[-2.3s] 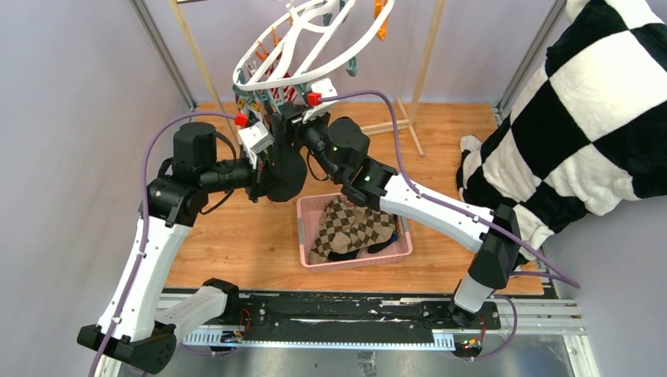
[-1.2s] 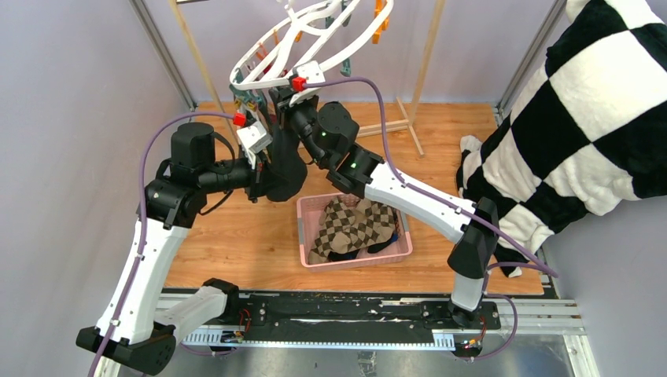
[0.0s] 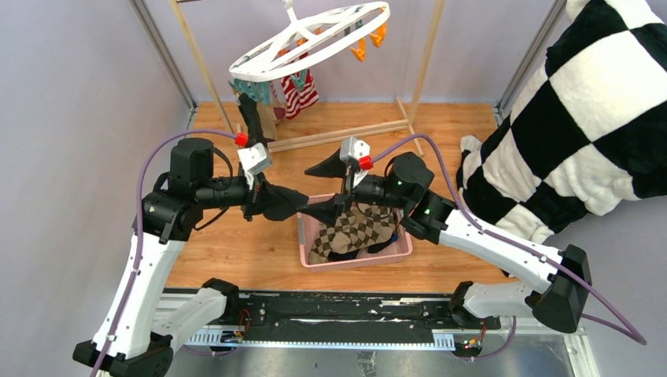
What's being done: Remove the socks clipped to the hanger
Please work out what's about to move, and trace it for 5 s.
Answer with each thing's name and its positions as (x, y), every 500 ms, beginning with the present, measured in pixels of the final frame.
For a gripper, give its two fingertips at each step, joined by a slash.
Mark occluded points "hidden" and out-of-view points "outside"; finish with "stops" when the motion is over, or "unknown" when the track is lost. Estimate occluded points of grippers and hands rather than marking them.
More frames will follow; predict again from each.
dark grey sock: (281, 201) (295, 203) (332, 212) (351, 216) (352, 216) (353, 216) stops
dark grey sock: (251, 120) (254, 118) (253, 119) (251, 120) (251, 121) (252, 121) (252, 122) (252, 122) (252, 123) (256, 128) (261, 134)
left gripper: (281, 195)/(278, 204) (278, 191)/(271, 220) (263, 177)/(266, 205) (251, 165)/(262, 191) (242, 159)/(257, 185) (233, 152)/(251, 179) (224, 145)/(246, 173) (215, 139)/(240, 167) (207, 132)/(235, 161) (212, 136)/(238, 163) (223, 143)/(245, 168)
right gripper: (300, 210)/(305, 172) (303, 206)/(305, 191) (338, 214)/(339, 206) (345, 212)/(345, 202) (328, 202)/(327, 190) (311, 191)/(308, 177) (294, 181)/(290, 165) (277, 170)/(272, 152) (260, 160)/(254, 140) (258, 155)/(253, 134) (262, 151)/(258, 132)

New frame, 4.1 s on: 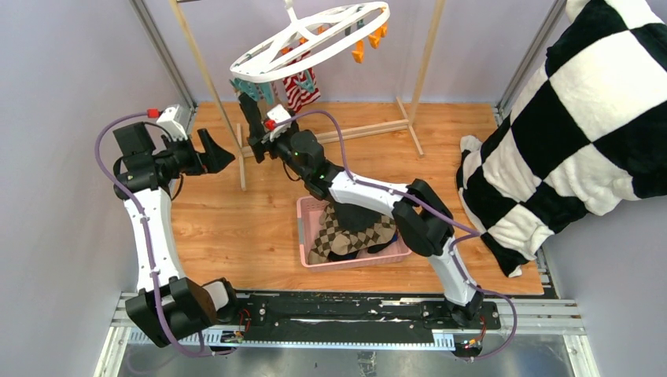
dark grey sock: (252, 123) (258, 129) (263, 136) (268, 143) (273, 149) (279, 156) (284, 162) (289, 169) stops
left gripper: (204, 130)/(233, 159) (215, 138)/(240, 164) (226, 145)/(247, 169) (237, 153)/(254, 174) (248, 160)/(260, 178) (260, 167)/(267, 183) (271, 175)/(274, 188) (282, 182)/(281, 192) stops
right gripper: (255, 157)/(249, 136) (259, 154)/(255, 134) (263, 150)/(260, 131) (266, 147)/(265, 128) (270, 143)/(271, 126) (273, 139)/(276, 123) (277, 136)/(282, 120) (280, 132)/(287, 117) (272, 129)/(281, 114) (263, 124)/(274, 110) (262, 117)/(272, 105)

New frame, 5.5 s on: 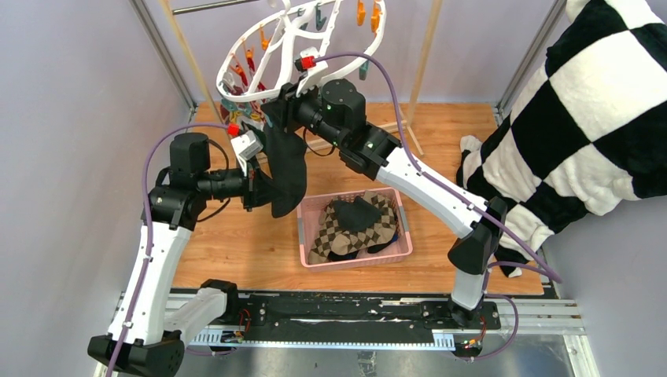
dark grey sock: (287, 168) (287, 166) (285, 166) (282, 168) (286, 178) (290, 189) (294, 199) (300, 205) (306, 210) (312, 216) (318, 222)
green sock with white cuff: hidden hidden hidden hidden hidden hidden (236, 124) (237, 120) (239, 115) (241, 111) (242, 106)
white round clip hanger: (301, 47) (298, 46) (308, 46) (297, 46) (297, 45) (296, 44) (295, 44) (289, 46) (284, 48) (278, 50) (273, 52)
left gripper: (280, 187)/(278, 196) (280, 188)/(278, 197) (280, 188)/(278, 197) (280, 190)/(278, 198) (281, 191)/(279, 200) (283, 192)/(280, 202) (281, 192)/(279, 203) (265, 181)/(268, 196) (249, 170)/(258, 190) (233, 158)/(248, 183) (217, 147)/(237, 176)
right gripper: (261, 109)/(271, 100) (273, 112)/(283, 99) (270, 112)/(281, 101) (256, 106)/(265, 98) (267, 141)/(273, 132) (279, 177)/(282, 167) (288, 206)/(288, 195) (281, 195)/(280, 182) (275, 185)/(271, 168) (268, 174)/(263, 155) (262, 163)/(254, 142)

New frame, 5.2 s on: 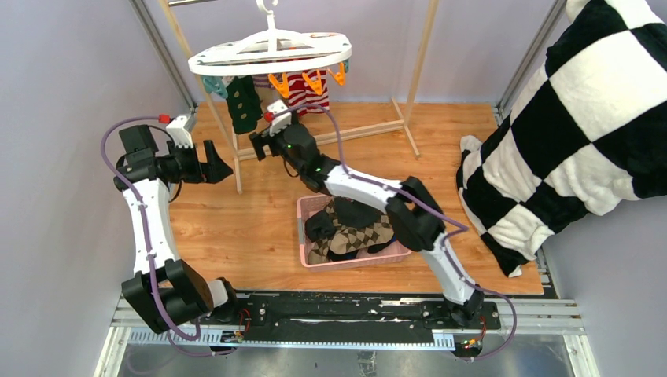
green sock with white cuff: (243, 104) (243, 106) (243, 108) (244, 108) (245, 107) (246, 105) (245, 99) (248, 94) (251, 95) (273, 124) (308, 145)
white round clip hanger: (270, 53) (275, 53) (278, 53) (279, 53) (276, 52) (271, 51) (261, 48) (257, 48) (254, 49) (270, 44) (304, 33)
left gripper: (210, 142)/(232, 173) (207, 141)/(230, 172) (207, 136)/(230, 167) (224, 111)/(240, 139) (239, 105)/(244, 124) (240, 102)/(243, 121) (242, 101)/(245, 117) (241, 100)/(244, 115) (245, 104)/(246, 114) (273, 128)/(271, 137) (315, 147)/(312, 154)
right gripper: (258, 158)/(250, 135) (261, 149)/(254, 130) (265, 142)/(259, 125) (280, 147)/(269, 123) (297, 170)/(286, 144) (300, 169)/(288, 140) (300, 169)/(288, 141) (312, 166)/(300, 139) (319, 163)/(308, 134) (323, 161)/(320, 134) (322, 146)/(347, 123)

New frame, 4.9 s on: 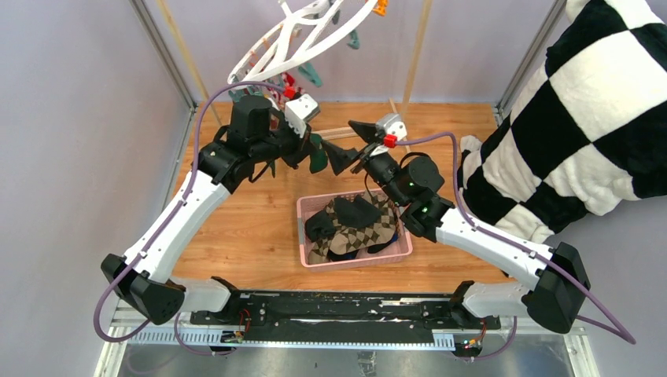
green sock with white cuff: (307, 145) (309, 145) (311, 143) (326, 133) (373, 115) (347, 138) (332, 144) (325, 148) (322, 153) (311, 153) (304, 153)
white round clip hanger: (304, 33) (304, 35) (304, 35) (306, 37) (318, 40) stops
left gripper: (315, 147)/(312, 154) (316, 150)/(313, 157) (316, 152)/(313, 158) (290, 141)/(299, 166) (277, 144)/(294, 175) (285, 140)/(310, 171) (304, 144)/(319, 161) (314, 143)/(321, 151) (312, 141)/(315, 147) (307, 148)/(308, 153) (305, 153)/(305, 158)
right gripper: (323, 144)/(349, 122) (312, 160)/(334, 133) (312, 157)/(317, 146) (333, 157)/(338, 149) (384, 143)/(389, 136) (346, 162)/(351, 155) (330, 175)/(334, 168) (321, 181)/(325, 175) (317, 188)/(331, 170) (314, 171)/(334, 144) (306, 132)/(318, 115)

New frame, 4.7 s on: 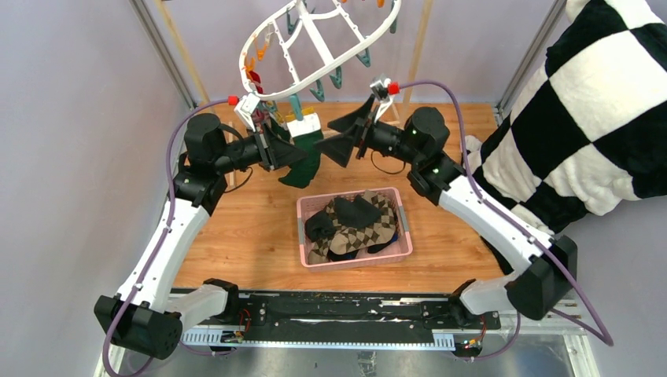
green sock with white cuff: (303, 150) (306, 157) (304, 159) (298, 176) (292, 188) (289, 189) (289, 189) (294, 194) (325, 211) (367, 225) (376, 230)
left gripper: (304, 152)/(304, 157) (306, 154)/(306, 159) (304, 154)/(304, 160) (301, 164)/(301, 169) (298, 171)/(297, 177) (294, 174)/(293, 179) (295, 172)/(294, 178) (291, 169)/(296, 180) (277, 159)/(294, 183) (259, 147)/(277, 179) (251, 143)/(266, 175)
right gripper: (315, 145)/(328, 124) (298, 121)/(309, 106) (288, 104)/(295, 98) (292, 101)/(297, 96) (301, 113)/(308, 104) (310, 137)/(319, 121) (303, 175)/(310, 147) (297, 198)/(301, 172) (319, 203)/(321, 196) (366, 215)/(369, 205) (380, 212)/(384, 197)

